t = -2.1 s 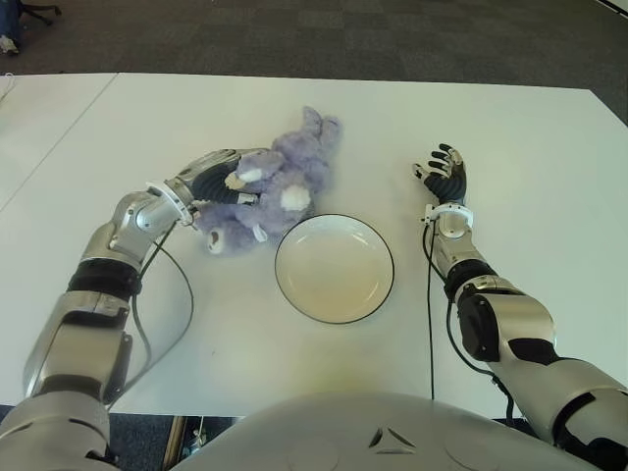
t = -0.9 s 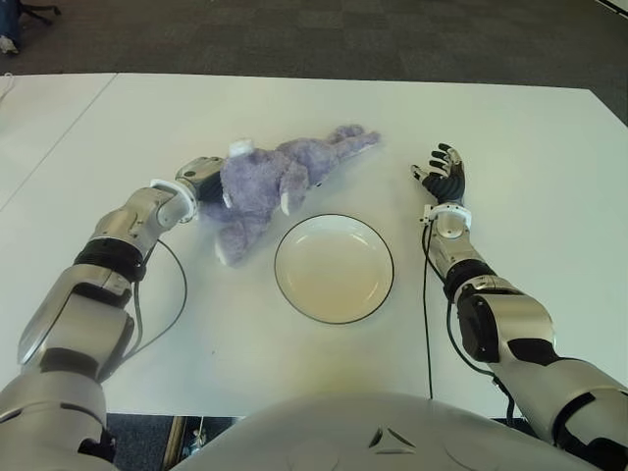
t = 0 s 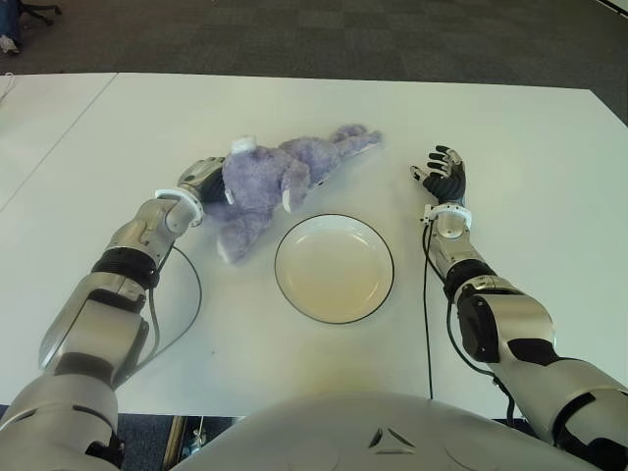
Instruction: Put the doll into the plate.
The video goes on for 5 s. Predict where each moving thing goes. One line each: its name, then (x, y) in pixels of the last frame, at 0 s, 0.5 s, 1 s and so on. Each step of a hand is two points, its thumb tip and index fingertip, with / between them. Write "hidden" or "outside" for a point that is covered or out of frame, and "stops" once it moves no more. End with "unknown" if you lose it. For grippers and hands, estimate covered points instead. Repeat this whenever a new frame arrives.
purple plush bunny: (277, 179) (283, 183) (289, 188) (293, 190) stops
left robot hand: (241, 191)/(250, 168) (244, 178)/(256, 159) (246, 164)/(262, 149) (246, 152)/(261, 135) (245, 134)/(259, 116) (247, 117)/(260, 98) (252, 121)/(262, 97) (258, 144)/(261, 105) (259, 168)/(257, 120) (244, 184)/(244, 145) (247, 184)/(247, 149)
right robot hand: (411, 168)/(427, 164) (411, 167)/(427, 164) (410, 167)/(427, 164) (414, 167)/(427, 164) (416, 167)/(427, 164) (416, 166)/(427, 164) (419, 166)/(426, 163) (424, 166)/(426, 160) (429, 166)/(425, 158) stops

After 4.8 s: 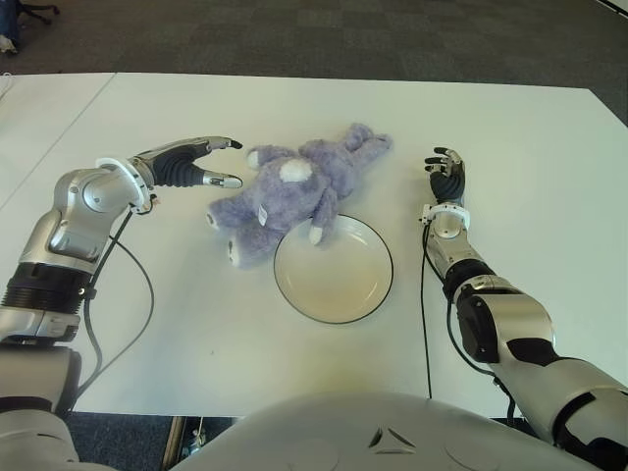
purple plush bunny: (294, 191) (295, 191) (303, 190) (316, 189) (321, 193) (325, 196) (322, 194) (320, 191) (322, 165) stops
white plate with dark rim: (334, 269) (334, 269) (334, 269) (335, 270) (341, 278) (346, 284) stops
left robot hand: (241, 184)/(242, 146) (256, 185)/(255, 153) (268, 183)/(269, 150) (275, 207)/(278, 166) (277, 226)/(281, 179) (273, 232)/(281, 183) (268, 227)/(278, 181) (269, 210)/(280, 168) (269, 174)/(275, 144) (272, 172)/(280, 144) (271, 169)/(277, 141)

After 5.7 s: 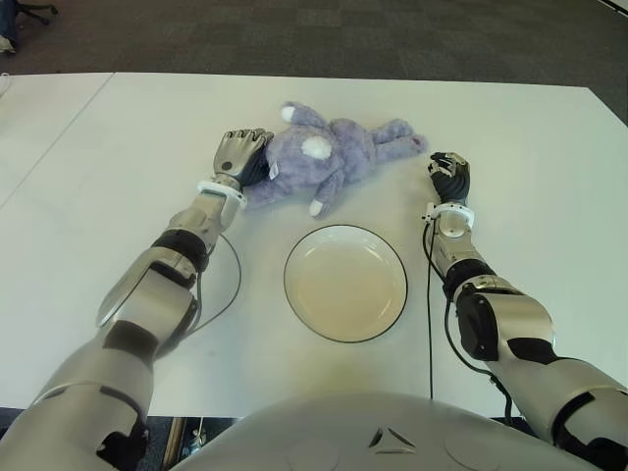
purple plush bunny: (320, 157) (318, 140) (314, 123) (311, 113) (320, 123) (331, 132) (340, 152) (350, 173) (348, 192) (336, 199) (329, 200)
left robot hand: (269, 165)/(274, 136) (272, 141)/(281, 105) (272, 121)/(281, 79) (270, 109)/(277, 61) (278, 118)/(287, 68) (284, 127)/(296, 76) (292, 145)/(306, 96) (300, 165)/(317, 116) (296, 185)/(313, 139) (282, 195)/(296, 151) (273, 197)/(286, 154)

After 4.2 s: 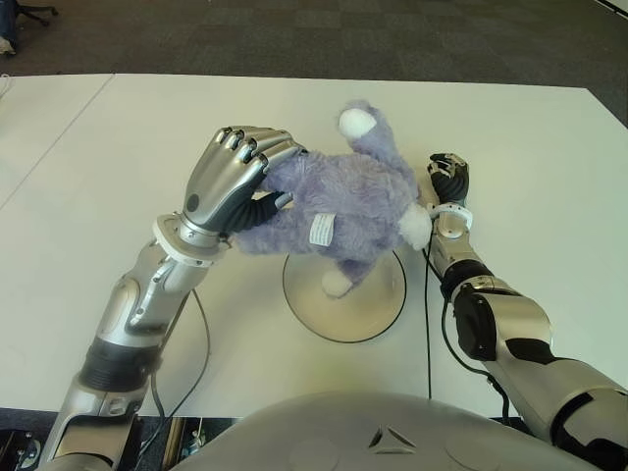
purple plush bunny: (343, 202) (329, 196) (329, 203) (328, 206) (332, 215) (334, 223) (339, 234) (339, 240) (341, 262) stops
left robot hand: (291, 197)/(307, 152) (274, 193)/(286, 149) (272, 201)/(285, 157) (269, 206)/(280, 161) (272, 216)/(283, 170) (275, 223)/(288, 178) (282, 234)/(294, 188) (285, 242)/(296, 198) (284, 261)/(312, 192) (280, 263)/(309, 187) (278, 264)/(307, 187)

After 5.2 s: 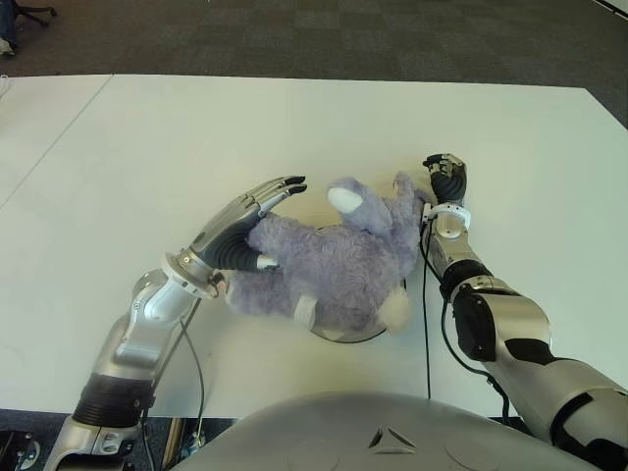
purple plush bunny: (338, 264) (335, 263) (332, 259) (325, 248) (317, 234) (313, 226) (315, 226) (317, 228) (318, 231) (319, 232) (318, 226)
left robot hand: (278, 264)/(306, 187) (276, 262)/(304, 188) (276, 257)/(300, 184) (271, 242)/(294, 173) (260, 223)/(280, 156) (252, 211)/(271, 145) (253, 213)/(275, 148) (253, 216)/(280, 154) stops

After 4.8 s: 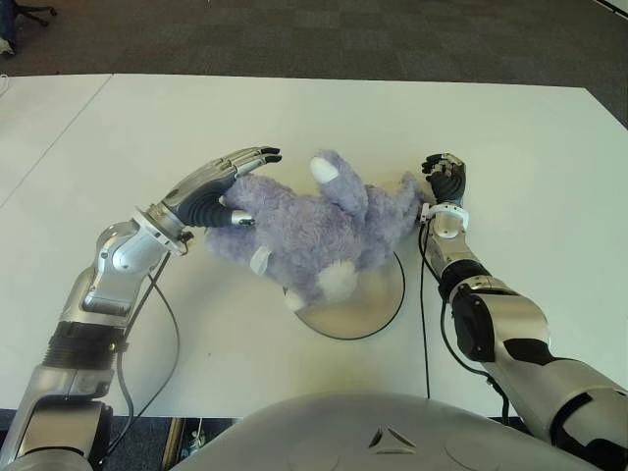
purple plush bunny: (319, 232) (318, 219) (302, 211) (282, 208) (266, 208) (260, 212) (271, 217) (287, 223) (303, 228) (320, 235) (327, 237)
left robot hand: (254, 220)/(282, 158) (254, 212)/(280, 154) (239, 203)/(264, 151) (216, 197)/(241, 148) (197, 196)/(222, 142) (189, 200)/(212, 137) (198, 202)/(222, 137) (217, 206)/(241, 140) (238, 212)/(265, 148) (263, 218)/(293, 157) (274, 217)/(306, 158)

